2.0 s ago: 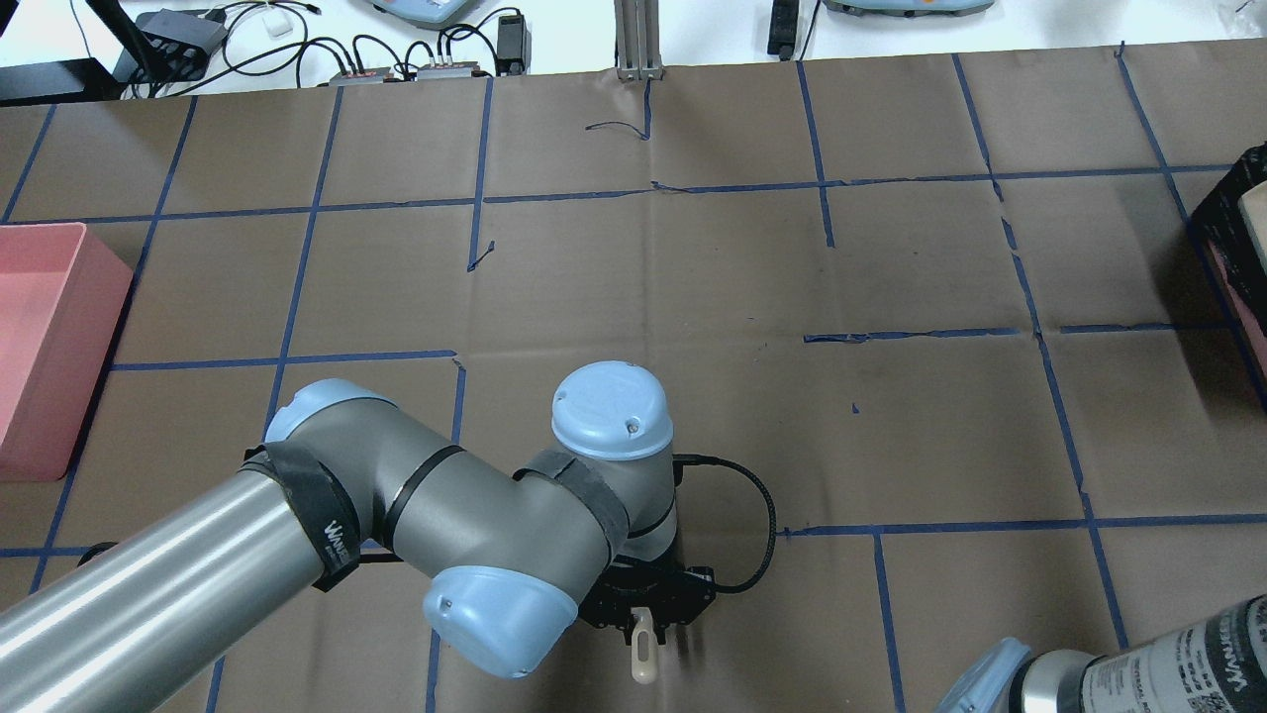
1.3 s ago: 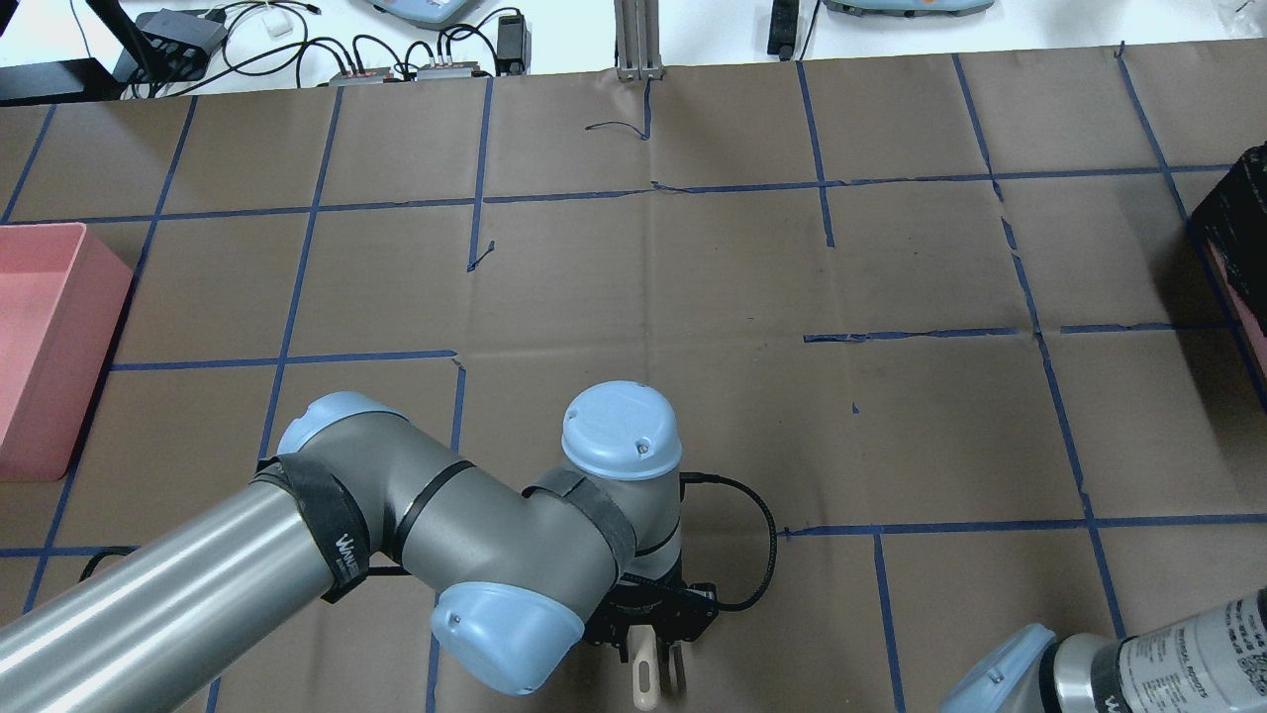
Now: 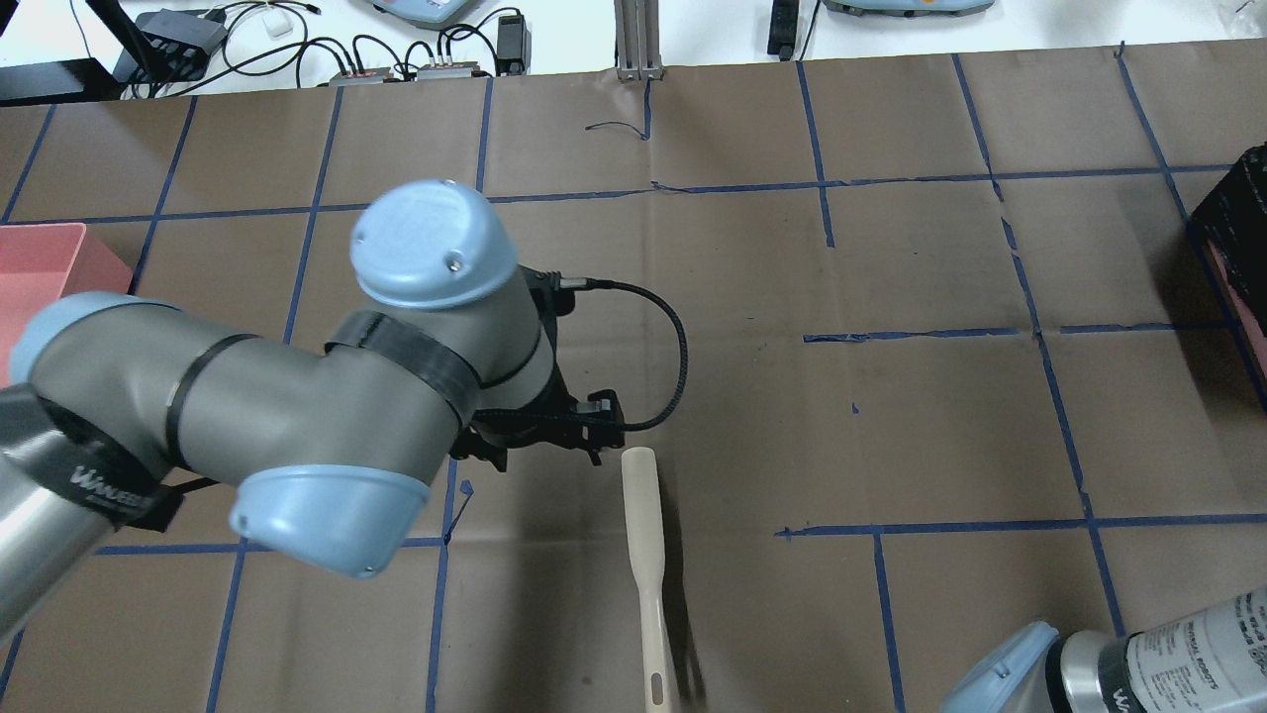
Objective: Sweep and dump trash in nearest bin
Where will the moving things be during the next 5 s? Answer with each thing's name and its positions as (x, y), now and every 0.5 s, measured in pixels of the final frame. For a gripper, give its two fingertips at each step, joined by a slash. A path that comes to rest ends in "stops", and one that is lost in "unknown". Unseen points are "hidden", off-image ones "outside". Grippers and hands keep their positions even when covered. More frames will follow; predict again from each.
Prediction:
robot's left gripper: (505, 462)/(590, 455) (372, 363)/(464, 361) (307, 325)/(413, 326) (261, 302)/(375, 303) (270, 255)/(383, 248) (282, 252)/(393, 236) (284, 235)/(393, 224) stops

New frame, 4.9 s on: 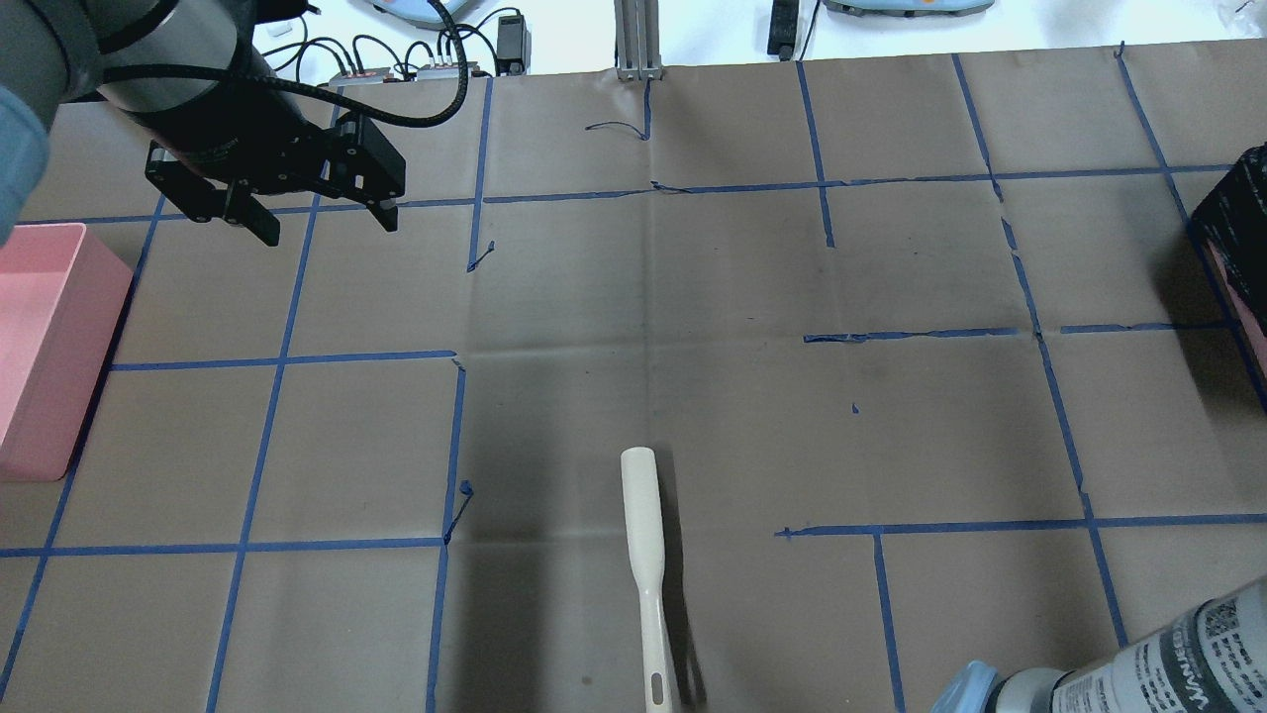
white dustpan: hidden hidden hidden (1259, 170) (1225, 165) (1163, 156) (1100, 147) (982, 149) (850, 174) (707, 219) (651, 246)
robot's right gripper: outside outside outside outside outside outside (1121, 222)/(1148, 205) (983, 228)/(1011, 216) (845, 245)/(872, 235) (724, 274)/(750, 267) (651, 305)/(676, 300)

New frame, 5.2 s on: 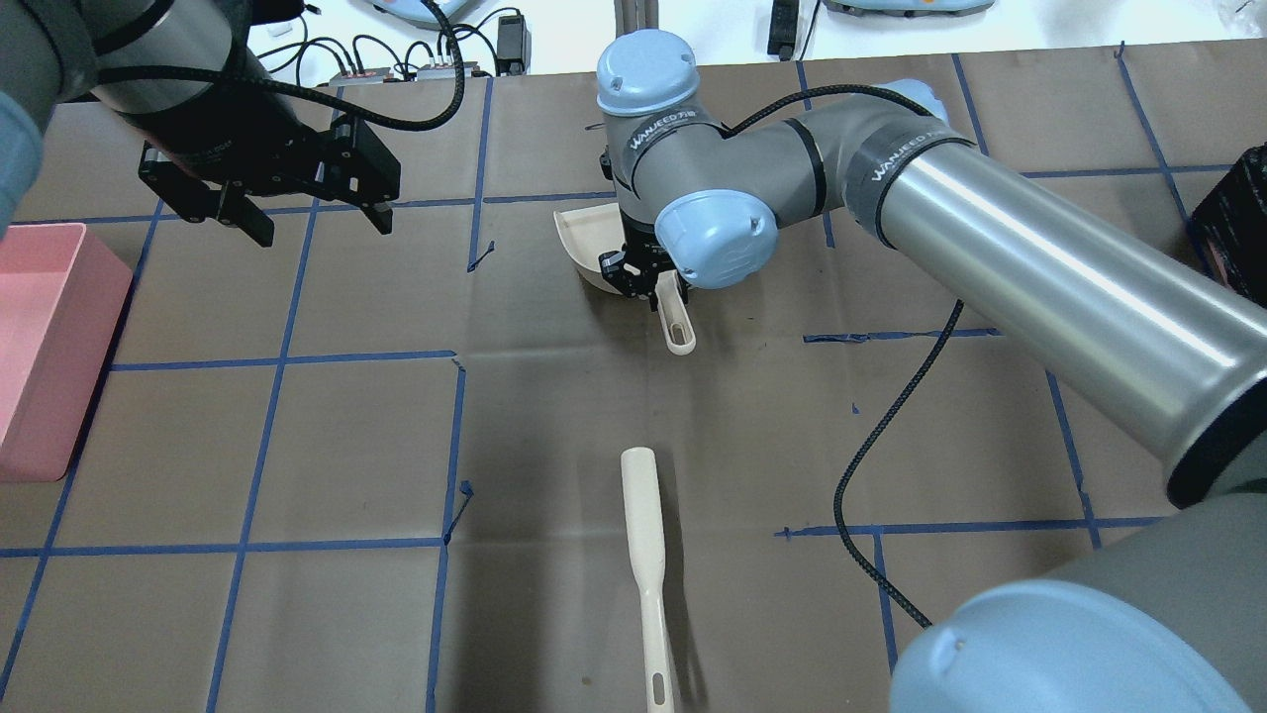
robot's right gripper: (649, 310)/(674, 305) (646, 307)/(672, 303) (645, 304)/(671, 300) (638, 296)/(698, 289) (666, 270)/(742, 261) (773, 252)/(857, 238) (881, 274)/(975, 256) (920, 302)/(1025, 285) (917, 262)/(1024, 248) (906, 248)/(1010, 235) (907, 229)/(1011, 216)

